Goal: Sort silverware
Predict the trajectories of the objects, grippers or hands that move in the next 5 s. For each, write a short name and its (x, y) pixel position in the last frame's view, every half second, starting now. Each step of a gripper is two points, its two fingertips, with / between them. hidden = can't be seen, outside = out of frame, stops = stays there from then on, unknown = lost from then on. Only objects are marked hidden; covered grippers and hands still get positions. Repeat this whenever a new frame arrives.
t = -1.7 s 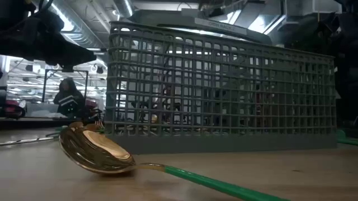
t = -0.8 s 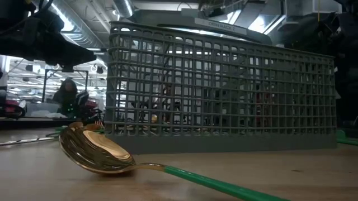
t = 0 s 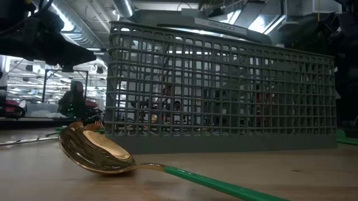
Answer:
robot's left gripper: (95, 60)/(93, 57) (96, 60)/(94, 55) (94, 61)/(92, 57) (98, 74)/(97, 72) (104, 80)/(102, 81) (100, 99)/(102, 98) (94, 122)/(100, 122) (97, 124)/(102, 122) (88, 124)/(95, 123) (89, 126)/(97, 124) (91, 132)/(98, 132)

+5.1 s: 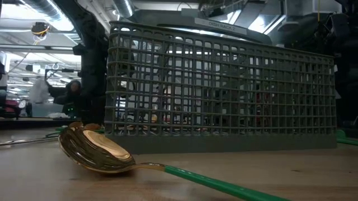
gold spoon with green handle: (96, 130) (88, 127) (96, 114) (109, 74) (128, 25) hidden hidden hidden hidden hidden hidden
robot's left gripper: (91, 132)/(96, 132) (94, 131)/(94, 131) (104, 114)/(104, 114) (123, 74)/(123, 74) (147, 23)/(147, 23) outside outside outside outside outside outside
robot's right gripper: (281, 57)/(281, 61) (281, 57)/(281, 61) (281, 57)/(281, 61) (281, 57)/(281, 61) (281, 57)/(281, 61) (281, 57)/(281, 61) (280, 60)/(281, 64) (280, 60)/(281, 64) (281, 47)/(280, 52) stops

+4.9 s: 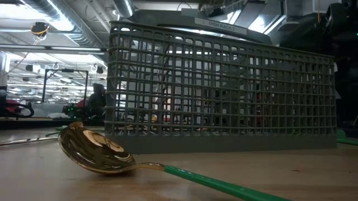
gray cutlery basket: (220, 87) (220, 87) (220, 87) (220, 87) (219, 87) (216, 88) (215, 88) (209, 88) (202, 88) (213, 89) (213, 89)
gold spoon with green handle: hidden hidden hidden (197, 10) (193, 25) (189, 44) (190, 47) (201, 87) (199, 95) (211, 95) (211, 95)
robot's left gripper: outside outside outside (198, 3)/(196, 5) (202, 7)/(200, 9) (193, 28)/(192, 30) (194, 27)/(192, 29) (194, 27)/(191, 32) (199, 17)/(194, 27) outside outside
robot's right gripper: (281, 46)/(280, 51) (281, 46)/(280, 52) (281, 47)/(280, 52) (281, 47)/(280, 52) (281, 47)/(280, 52) (281, 47)/(280, 52) (281, 47)/(280, 52) (281, 47)/(280, 52) (281, 47)/(280, 52) (284, 35)/(284, 40) (292, 58)/(295, 62)

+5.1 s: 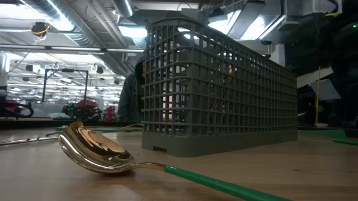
gold fork with green handle: (307, 133) (307, 133) (307, 133) (307, 133) (307, 133) (306, 133) (301, 131) (297, 129) (274, 102) (254, 66) (251, 31)
robot's left gripper: outside (147, 18)/(149, 15) (132, 45)/(134, 44) (128, 51)/(130, 50) (128, 51)/(130, 50) (128, 51)/(130, 50) (128, 51)/(130, 50) (121, 55)/(123, 54) (109, 67)/(111, 66) (81, 90)/(82, 90) (79, 108)/(80, 109)
robot's right gripper: (290, 61)/(293, 66) (294, 64)/(297, 68) (296, 103)/(302, 104) (290, 124)/(296, 124) (285, 124)/(291, 124) (284, 123)/(289, 124) (280, 131)/(285, 131) (280, 134)/(281, 134) (264, 103)/(264, 103) (249, 63)/(249, 63) (229, 32)/(229, 32)

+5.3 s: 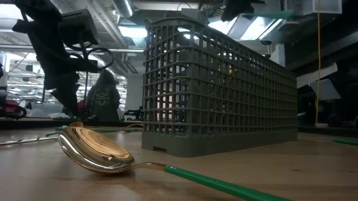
gold fork with green handle: (253, 16) (267, 4) (278, 2) (275, 13) (266, 30) (257, 49) (250, 68) (257, 83) (263, 87) stops
robot's right gripper: (223, 18)/(223, 18) outside outside outside outside (250, 12)/(251, 12) (248, 23)/(249, 23) (247, 31)/(249, 32) (239, 13)/(243, 15) outside outside

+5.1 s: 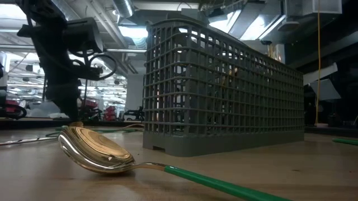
gray cutlery basket: (216, 89) (216, 89) (216, 89) (216, 89) (216, 89) (213, 88) (208, 87) stops
gold spoon with green handle: (215, 95) (215, 95) (215, 95) (215, 95) (215, 95) (212, 94) (207, 93) stops
robot's left gripper: (78, 119)/(78, 120) (79, 120)/(78, 122) (79, 121)/(79, 123) (79, 122)/(79, 122) (81, 126)/(81, 126) (82, 123)/(83, 125) (83, 111)/(84, 114) (84, 113)/(85, 117) (87, 120)/(87, 125) (85, 121)/(86, 125) (84, 125)/(84, 126)
robot's right gripper: outside outside (296, 27)/(300, 29) (290, 54)/(295, 58) (292, 74)/(294, 78) (294, 65)/(292, 70) (286, 47)/(284, 52) (280, 44)/(276, 49) (274, 54)/(271, 59) (269, 67)/(267, 72) (270, 67)/(267, 72)

